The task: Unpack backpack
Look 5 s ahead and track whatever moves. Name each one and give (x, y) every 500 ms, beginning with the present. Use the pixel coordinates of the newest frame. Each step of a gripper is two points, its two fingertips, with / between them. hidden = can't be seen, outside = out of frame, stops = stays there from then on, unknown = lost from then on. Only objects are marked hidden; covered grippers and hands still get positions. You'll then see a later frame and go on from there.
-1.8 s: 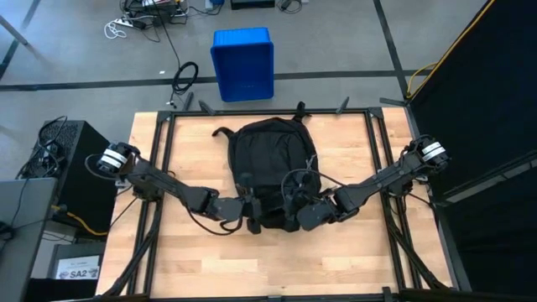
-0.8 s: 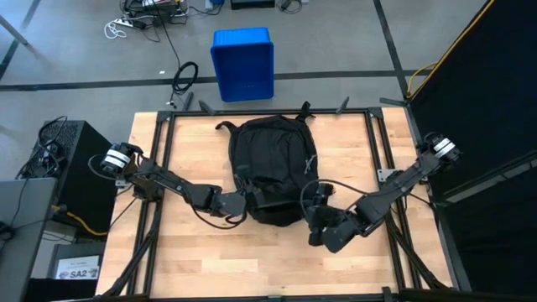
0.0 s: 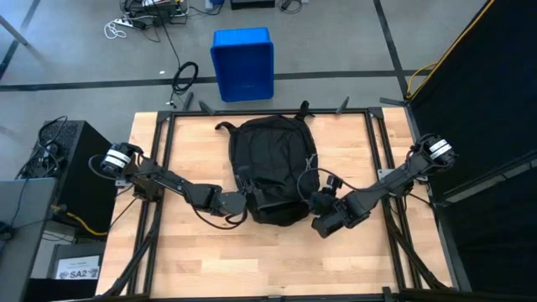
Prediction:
black backpack: (274, 169) (274, 171) (272, 183) (272, 185) (269, 186) (267, 186) (277, 183) (282, 182) (283, 176) (279, 171) (278, 170)
translucent pouch with yellow edges: hidden hidden (274, 192) (274, 191) (271, 192) (269, 193) (275, 191) (279, 189) (280, 183) (278, 179) hidden
robot's left gripper: (275, 186)/(275, 186) (272, 200)/(272, 200) (260, 211)/(260, 211) (248, 200)/(248, 200) (247, 193)/(247, 193) (255, 190)/(255, 190) (264, 187)/(264, 187) (265, 184)/(265, 184) (269, 196)/(269, 196) (272, 195)/(272, 195) (274, 191)/(274, 191)
robot's right gripper: (314, 200)/(315, 194) (324, 190)/(324, 190) (338, 176)/(338, 176) (338, 170)/(339, 170) (336, 173)/(338, 171) (301, 191)/(305, 184) (282, 212)/(283, 205) (280, 213)/(281, 206) (285, 208)/(286, 203) (284, 205)/(286, 200) (276, 213)/(278, 204)

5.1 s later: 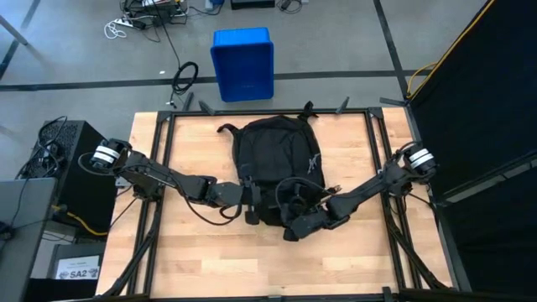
robot's left gripper: (274, 191)/(274, 191) (266, 170)/(266, 170) (249, 144)/(249, 144) (233, 123)/(233, 123) (224, 128)/(224, 128) (229, 140)/(229, 140) (231, 142)/(231, 142) (232, 142)/(232, 142) stops
robot's right gripper: (277, 211)/(279, 203) (286, 209)/(286, 209) (299, 209)/(299, 209) (302, 212)/(302, 212) (302, 215)/(302, 215) (292, 225)/(292, 225) (287, 210)/(288, 204) (292, 193)/(295, 182) (294, 187)/(300, 173) (293, 180)/(298, 166) (290, 179)/(295, 164)

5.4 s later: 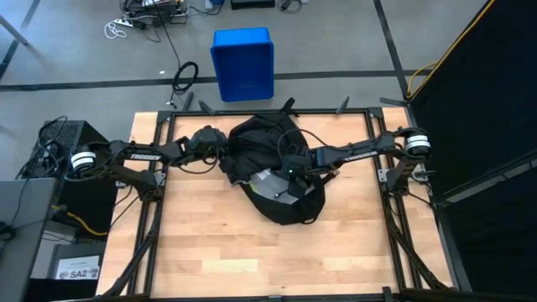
black smartphone: (282, 170) (284, 167) (286, 163) (311, 163) (344, 176) (353, 185) stops
robot's right gripper: (292, 184)/(297, 167) (294, 184)/(297, 173) (294, 174)/(294, 174) (307, 164)/(307, 164) (349, 175)/(349, 175) (359, 187)/(360, 186) (347, 192)/(352, 186) (310, 189)/(315, 182) (293, 179)/(297, 173) (297, 178)/(299, 176) (300, 173)/(300, 173)

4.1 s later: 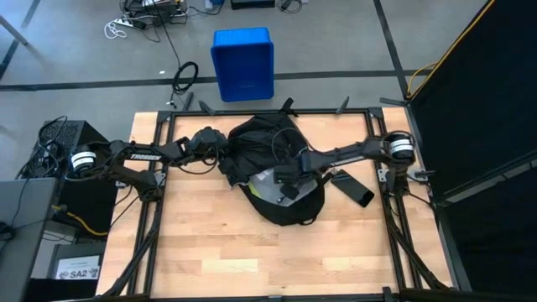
black USB cable: (293, 179) (296, 177) (299, 175) (303, 161) (313, 142) (326, 148) (336, 156) (341, 165) stops
robot's right gripper: (296, 178)/(300, 172) (298, 177)/(298, 176) (299, 175)/(299, 174) (312, 160)/(312, 160) (327, 145)/(327, 145) (347, 138)/(347, 138) (370, 161)/(370, 161) (356, 168)/(358, 167) (350, 169)/(358, 161) (316, 168)/(324, 160) (279, 186)/(282, 176)

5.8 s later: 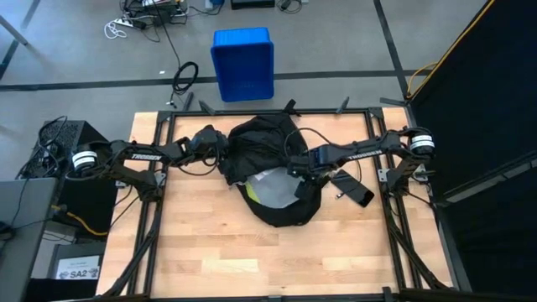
black backpack: (271, 169) (270, 168) (271, 168) (273, 169) (274, 168) (272, 165) (271, 163) (270, 161) (268, 159) (268, 159) (260, 153)
translucent pouch with yellow edges: (272, 174) (271, 174) (271, 172) (272, 170) (270, 166) (268, 163) (267, 162) (265, 162) (263, 162) (260, 166) (253, 183)
robot's left gripper: (233, 146)/(233, 146) (233, 146)/(233, 146) (234, 145)/(234, 145) (244, 130)/(245, 132) (249, 131)/(250, 142) (264, 163)/(266, 173) (276, 164)/(279, 177) (275, 158)/(277, 163) (271, 157)/(271, 157) (265, 157)/(265, 157) (247, 154)/(247, 154)
robot's right gripper: (304, 188)/(308, 179) (301, 189)/(306, 178) (296, 181)/(296, 181) (287, 169)/(287, 169) (284, 164)/(284, 164) (279, 161)/(279, 161) (278, 161)/(278, 161) (280, 169)/(280, 168) (283, 189)/(283, 184) (285, 178)/(286, 173) (286, 162)/(289, 157)

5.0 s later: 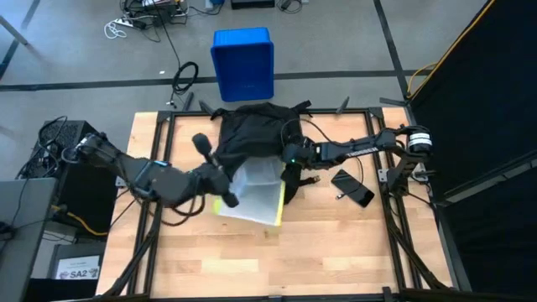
translucent pouch with yellow edges: (253, 183) (251, 184) (249, 184) (249, 184) (248, 183) (246, 179) (240, 187) (233, 209) (231, 216) (236, 213) (240, 211)
robot's left gripper: (247, 154)/(247, 154) (254, 214)/(254, 214) (269, 219)/(268, 227) (272, 220)/(271, 229) (270, 209)/(270, 218) (268, 206)/(268, 209) (237, 214)/(237, 214) (218, 243)/(218, 243) (214, 242)/(214, 242) (215, 231)/(215, 231) (222, 228)/(222, 228)
robot's right gripper: (286, 162)/(289, 157) (283, 166)/(285, 161) (282, 167)/(285, 162) (281, 169)/(284, 164) (279, 171)/(281, 166) (278, 173)/(280, 168) (290, 161)/(293, 155) (289, 148)/(293, 142) (289, 141)/(292, 136) (278, 135)/(281, 129) (264, 174)/(265, 167)

